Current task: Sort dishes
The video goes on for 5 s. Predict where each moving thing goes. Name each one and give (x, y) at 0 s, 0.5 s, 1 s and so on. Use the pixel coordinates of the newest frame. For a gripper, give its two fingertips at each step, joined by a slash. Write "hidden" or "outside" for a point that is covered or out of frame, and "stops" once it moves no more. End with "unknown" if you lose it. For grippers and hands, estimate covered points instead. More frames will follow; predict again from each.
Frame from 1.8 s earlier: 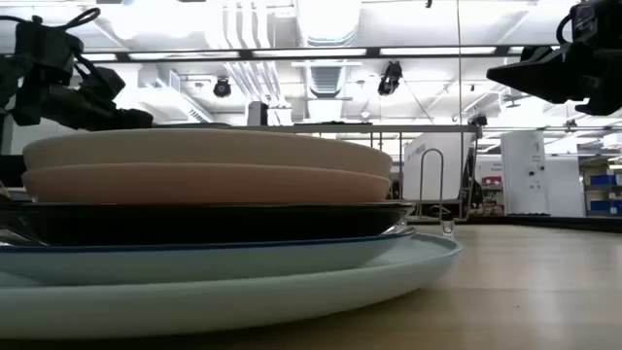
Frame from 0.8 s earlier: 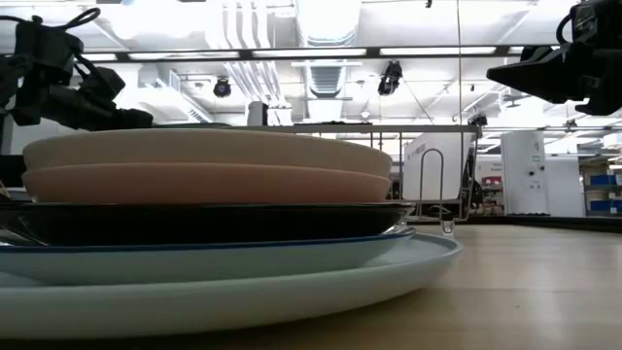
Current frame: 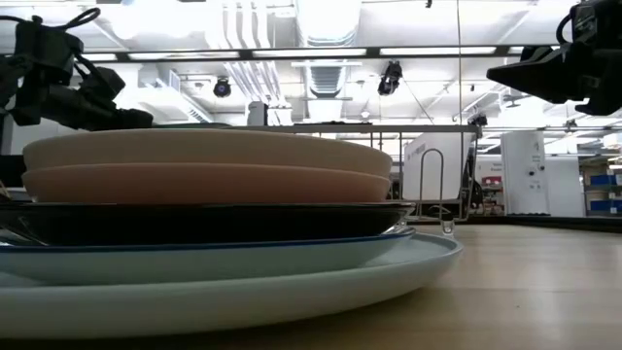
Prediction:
robot's left gripper: (141, 130)/(141, 130) (141, 130)/(141, 130) (141, 130)/(141, 130) (141, 130)/(141, 130) (163, 105)/(163, 105) (177, 3)/(177, 3) outside (204, 18)/(204, 18) (206, 39)/(206, 39) (213, 61)/(213, 61) (198, 84)/(198, 84)
robot's right gripper: (487, 75)/(487, 75) (487, 75)/(487, 75) (487, 75)/(487, 75) (487, 75)/(487, 75) (487, 75)/(487, 75) (487, 75)/(487, 75) (487, 57)/(487, 57) outside outside outside outside

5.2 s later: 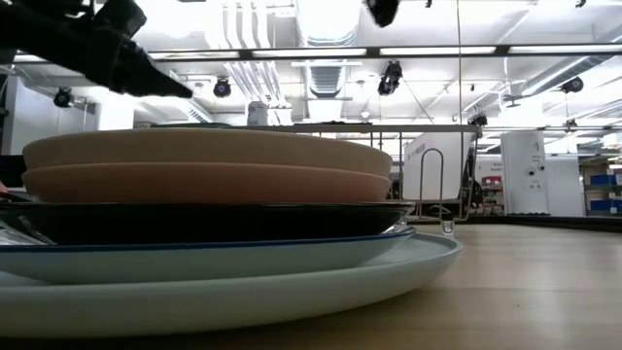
robot's left gripper: (189, 96)/(189, 96) (173, 95)/(173, 95) (164, 120)/(164, 120) (166, 122)/(166, 122) (168, 127)/(168, 127) stops
robot's right gripper: outside (271, 37)/(271, 37) (240, 94)/(240, 94) (225, 120)/(225, 120) (218, 123)/(223, 125) (215, 137)/(225, 143) (217, 168)/(227, 171) (218, 172)/(228, 174) (221, 191)/(230, 191) (224, 190)/(224, 190) (224, 119)/(224, 119)

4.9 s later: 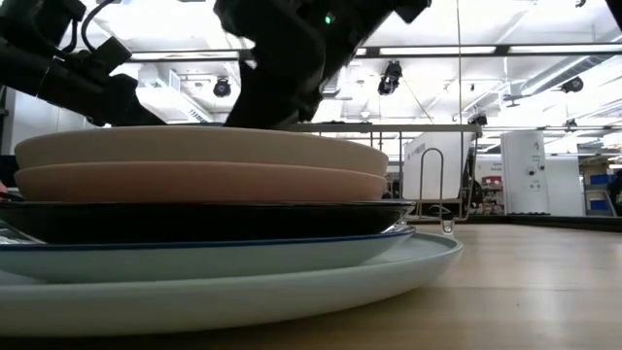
translucent orange plate: hidden (209, 128) (224, 98) (271, 4) (302, 11) (299, 53) (281, 106) (275, 134) (274, 141) (273, 147) (272, 154)
robot's left gripper: (169, 128)/(169, 128) (173, 121)/(173, 121) (176, 119)/(176, 119) (178, 113)/(178, 113) (179, 112)/(179, 112) (183, 91)/(183, 91) (183, 70)/(183, 70) (182, 58)/(182, 58) (181, 52)/(181, 52) stops
robot's right gripper: (222, 138)/(222, 138) (231, 95)/(231, 95) (243, 29)/(243, 29) outside outside (292, 19)/(292, 19) (274, 68)/(274, 68) (269, 93)/(269, 93) (266, 100)/(266, 100) (265, 108)/(265, 108) (268, 113)/(268, 113)

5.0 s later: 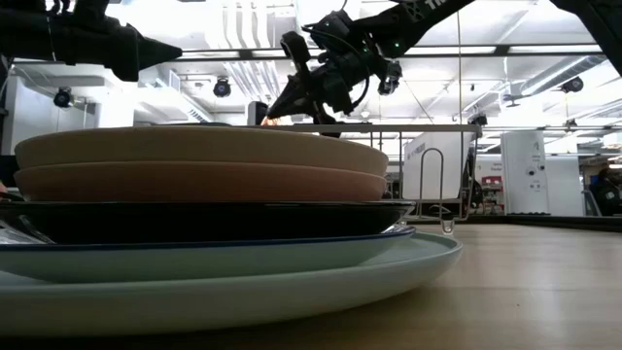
robot's left gripper: (181, 53)/(181, 53) (181, 53)/(181, 53) (181, 53)/(181, 53) (181, 53)/(181, 53) (182, 54)/(182, 54) (182, 54)/(182, 54) (182, 54)/(182, 54) (182, 54)/(182, 54) (192, 41)/(192, 41) (201, 47)/(201, 47) (169, 28)/(169, 28)
robot's right gripper: (268, 113)/(268, 113) (267, 123)/(267, 123) (264, 131)/(264, 131) (264, 131)/(264, 131) (264, 131)/(264, 131) (262, 128)/(262, 128) (260, 126)/(255, 116) (257, 97)/(254, 88) (279, 35)/(279, 34) (311, 35)/(311, 37) (333, 39)/(332, 42)

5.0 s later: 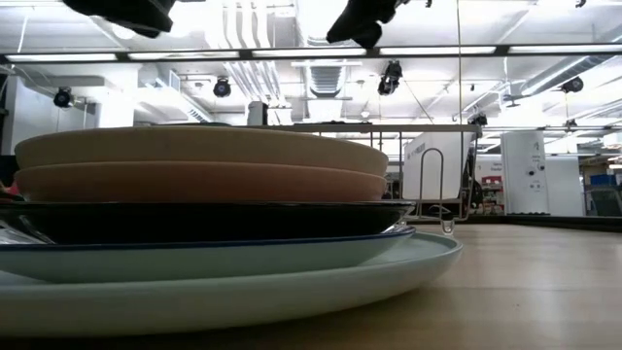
beige plate: (201, 155) (201, 155) (201, 155) (201, 155) (203, 155) (213, 153) (233, 142) (285, 103) (338, 39) (352, 4) (324, 18)
pink plate: (200, 185) (200, 185) (200, 185) (200, 185) (202, 185) (212, 184) (233, 181) (273, 176) (258, 181) (249, 184) (249, 184)
glossy black plate: (199, 224) (199, 224) (199, 224) (199, 224) (199, 224) (200, 224) (212, 224) (245, 224) stops
blue-rimmed white plate: (189, 255) (189, 255) (189, 255) (189, 255) (189, 255) (189, 255) (194, 254) (215, 253) stops
large pale plate: (191, 286) (191, 286) (191, 286) (191, 286) (191, 286) (191, 286) (194, 285) (207, 284) stops
robot's left gripper: (169, 28)/(169, 28) (73, 57)/(73, 57) (48, 137)/(48, 137) (64, 151)/(64, 151) (60, 162)/(60, 162) (63, 177)/(63, 177) (82, 173)/(82, 173) (95, 152)/(95, 152) (92, 83)/(92, 83) (118, 35)/(118, 35) (133, 16)/(133, 16)
robot's right gripper: (333, 39)/(332, 42) (376, 53)/(375, 58) (382, 83)/(383, 94) (375, 102)/(381, 128) (361, 163)/(370, 184) (337, 175)/(347, 192) (324, 193)/(324, 195) (303, 148)/(303, 148) (309, 44)/(309, 44) outside outside

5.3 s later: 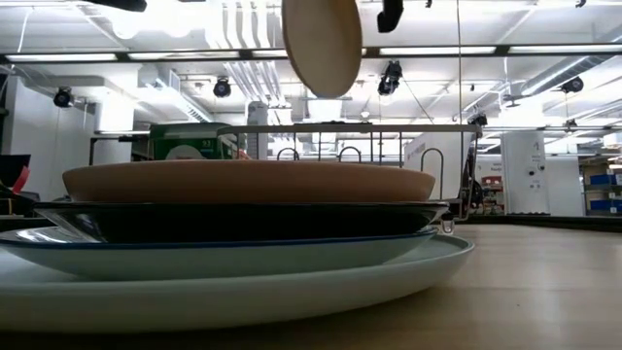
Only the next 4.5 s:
beige plate: (322, 31) (299, 55) (277, 79) (275, 112) (278, 121) (279, 122) (279, 122) (278, 126) (275, 144) (274, 153)
robot's left gripper: (144, 8)/(144, 8) (142, 26)/(142, 26) stops
robot's right gripper: outside outside (284, 25)/(284, 25) (280, 58)/(280, 58) (282, 60)/(282, 60) (282, 62)/(282, 62) (282, 62)/(282, 62) (278, 72)/(278, 72) (274, 86)/(274, 86) (271, 99)/(271, 99)

